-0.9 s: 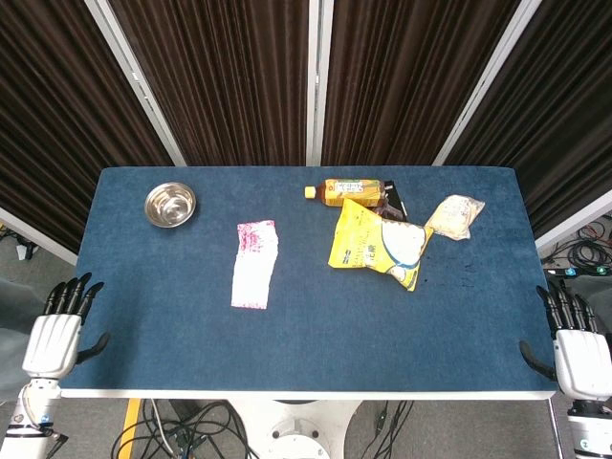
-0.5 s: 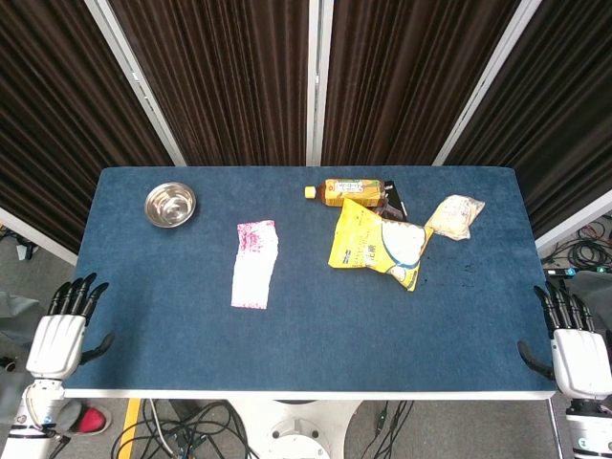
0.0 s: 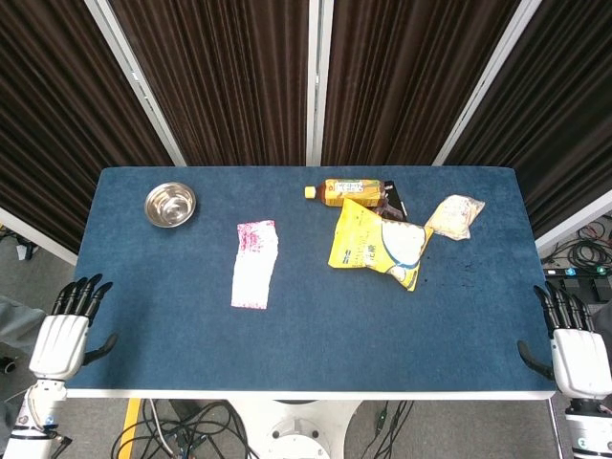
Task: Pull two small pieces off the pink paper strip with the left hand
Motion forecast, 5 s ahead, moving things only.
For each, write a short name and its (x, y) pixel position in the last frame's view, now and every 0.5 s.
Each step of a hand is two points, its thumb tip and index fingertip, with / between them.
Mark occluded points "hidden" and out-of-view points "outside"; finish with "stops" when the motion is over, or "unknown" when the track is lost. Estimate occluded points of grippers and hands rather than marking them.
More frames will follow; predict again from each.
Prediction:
pink patterned paper card: (250, 296) (250, 296) (250, 296) (250, 296) (250, 296) (244, 296) (226, 295) (204, 294) (192, 293) stops
left robot hand: (117, 334)/(112, 282) (125, 328)/(129, 285) (161, 328)/(179, 294) (202, 325)/(223, 294) (225, 324)/(246, 295) (223, 324)/(244, 297) (206, 325)/(226, 297) (185, 324)/(203, 295) (188, 317)/(208, 288) (227, 322)/(247, 296) (224, 320)/(244, 292)

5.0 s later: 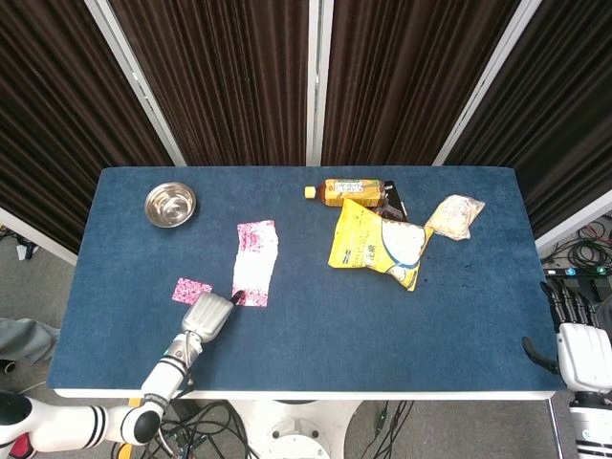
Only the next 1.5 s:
pink patterned paper card: (250, 295) (256, 315) (258, 332) (258, 332)
left robot hand: (224, 320)/(244, 292) (229, 339)/(249, 313) (228, 351)/(251, 324) (187, 312)/(207, 273)

